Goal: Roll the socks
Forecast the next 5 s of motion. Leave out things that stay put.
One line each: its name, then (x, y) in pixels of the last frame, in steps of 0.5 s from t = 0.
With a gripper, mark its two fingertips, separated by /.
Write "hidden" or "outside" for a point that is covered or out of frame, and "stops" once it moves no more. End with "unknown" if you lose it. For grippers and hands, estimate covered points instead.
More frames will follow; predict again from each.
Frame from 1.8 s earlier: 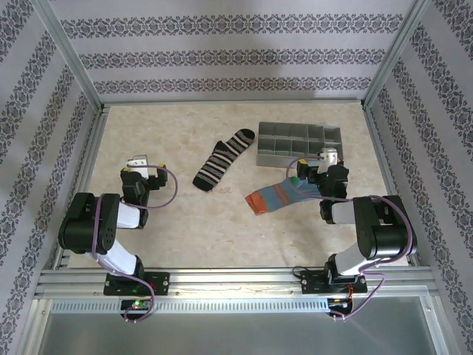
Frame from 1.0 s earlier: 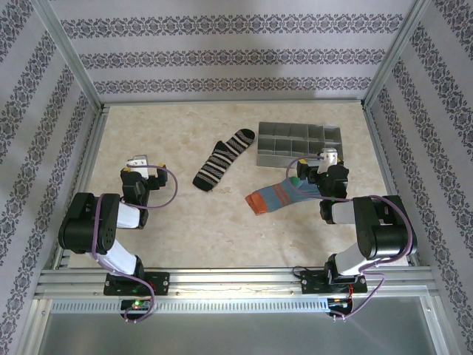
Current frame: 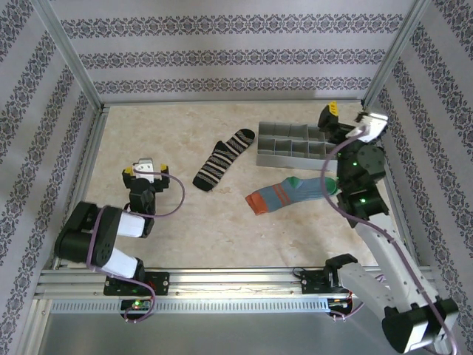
black and white striped socks: (222, 159) (222, 159) (220, 167) (217, 175) (214, 182) stops
robot's left gripper: (133, 167)/(160, 166) (119, 98)/(144, 87) (209, 155)/(214, 154) (203, 180)/(205, 178) (197, 193)/(202, 186) (177, 197)/(183, 188) (177, 206)/(182, 197) (177, 212)/(183, 203) (180, 218)/(185, 209) (192, 218)/(197, 209) (196, 214)/(199, 207)
robot's right gripper: (335, 103)/(368, 111) (290, 120)/(317, 122) (257, 156)/(272, 152) (249, 172)/(265, 163) (232, 215)/(237, 196) (214, 224)/(213, 208) (206, 216)/(206, 212) (206, 216)/(206, 216) (210, 208)/(210, 208) stops

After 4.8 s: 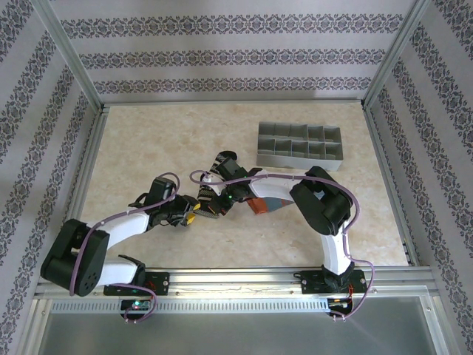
black and white striped socks: (213, 184) (213, 186) (214, 187) (214, 188) stops
robot's left gripper: (195, 215)/(199, 206) (199, 205)/(199, 205) (194, 211)/(194, 211) (193, 213)/(193, 213) (186, 217)/(190, 206) (184, 217)/(188, 205) (196, 214)/(200, 206) (200, 209)/(200, 209) (196, 218)/(196, 218) (196, 217)/(196, 217) (189, 218)/(196, 205)
robot's right gripper: (212, 208)/(212, 208) (212, 208)/(212, 208) (211, 221)/(213, 208) (205, 222)/(205, 211) (204, 216)/(204, 216) (207, 214)/(207, 214) (207, 212)/(207, 212) (207, 213)/(208, 212) (205, 232)/(207, 216) (205, 219)/(205, 218) (210, 214)/(210, 214)

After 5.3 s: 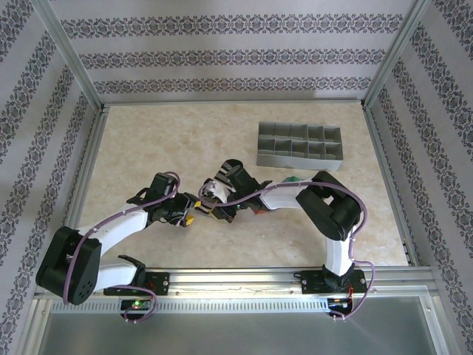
black and white striped socks: (218, 189) (220, 189) (220, 196) (220, 198) (219, 196) (218, 194) (219, 195) (220, 201) (215, 197) stops
robot's left gripper: (193, 216)/(199, 205) (204, 208)/(204, 208) (202, 222)/(202, 222) (201, 222)/(201, 222) (191, 223)/(197, 207) (199, 221)/(203, 211) (205, 213)/(205, 213) (199, 222)/(199, 222) (197, 221)/(197, 220) (185, 224)/(189, 208) (195, 223)/(199, 206)
robot's right gripper: (212, 213)/(212, 213) (213, 213)/(213, 213) (212, 235)/(214, 222) (209, 227)/(209, 221) (212, 217)/(212, 217) (212, 216)/(212, 216) (213, 216)/(213, 215) (214, 239)/(214, 225) (205, 223)/(206, 222) (212, 216)/(212, 216) (211, 217)/(211, 217)

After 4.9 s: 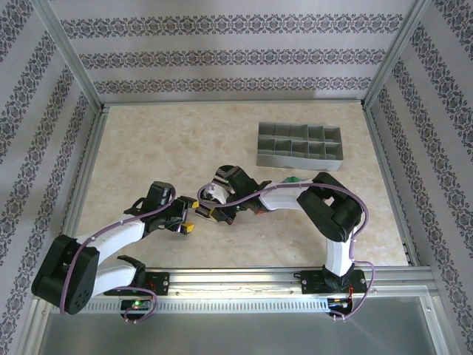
black and white striped socks: (215, 194) (216, 198) (218, 202) (218, 205) (216, 203) (211, 200) (212, 200) (214, 201) (217, 202) stops
robot's left gripper: (193, 223)/(197, 206) (199, 223)/(203, 208) (204, 217)/(204, 217) (198, 226)/(198, 226) (195, 225)/(195, 224) (187, 230)/(191, 213) (193, 219)/(196, 208) (196, 220)/(200, 211) (202, 219)/(202, 219) (201, 221)/(202, 220) (196, 222)/(202, 212)
robot's right gripper: (211, 216)/(211, 216) (211, 219)/(211, 219) (213, 232)/(216, 221) (209, 238)/(211, 223) (205, 226)/(206, 224) (206, 221)/(206, 221) (207, 219)/(207, 219) (206, 219)/(206, 218) (216, 231)/(220, 220) (207, 233)/(208, 217) (208, 217)/(208, 217)

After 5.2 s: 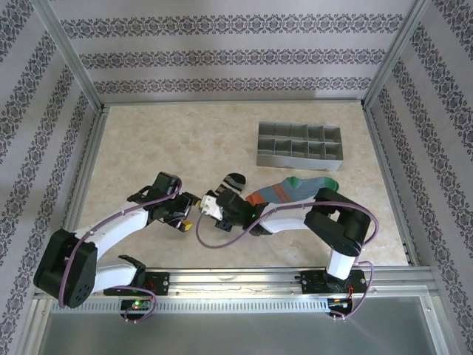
black and white striped socks: (222, 197) (224, 197) (225, 198) (223, 202) (221, 206) (220, 208) (221, 207) (222, 206) (220, 214) stops
robot's left gripper: (191, 222)/(199, 205) (197, 216)/(204, 202) (208, 212)/(213, 204) (204, 218)/(205, 217) (205, 226)/(205, 226) (198, 229)/(204, 218) (196, 221)/(202, 207) (205, 220)/(211, 209) (209, 220)/(209, 219) (204, 226)/(204, 225) (201, 226)/(205, 220)
robot's right gripper: (214, 213)/(214, 213) (218, 211)/(218, 210) (218, 209)/(218, 209) (217, 222)/(221, 214) (211, 240)/(214, 225) (213, 226)/(213, 226) (218, 221)/(218, 221) (219, 219)/(219, 219) (221, 224)/(224, 218) (215, 240)/(218, 224) (213, 227)/(213, 227)

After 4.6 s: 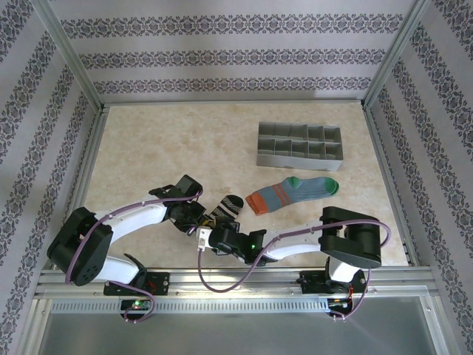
robot's left gripper: (204, 226)/(204, 225) (196, 228)/(204, 215) (191, 219)/(199, 203) (205, 220)/(212, 209) (211, 218)/(218, 207) (215, 214)/(220, 208) (203, 222)/(204, 221) (203, 224)/(204, 223) (202, 225)/(206, 221) (189, 220)/(199, 202) (198, 220)/(208, 206)
robot's right gripper: (214, 236)/(216, 222) (214, 226)/(214, 225) (220, 222)/(220, 222) (223, 218)/(223, 218) (226, 215)/(226, 215) (226, 213)/(226, 213) (226, 218)/(233, 211) (214, 236)/(221, 221) (209, 228)/(211, 224) (216, 224)/(217, 223) (221, 223)/(221, 223)

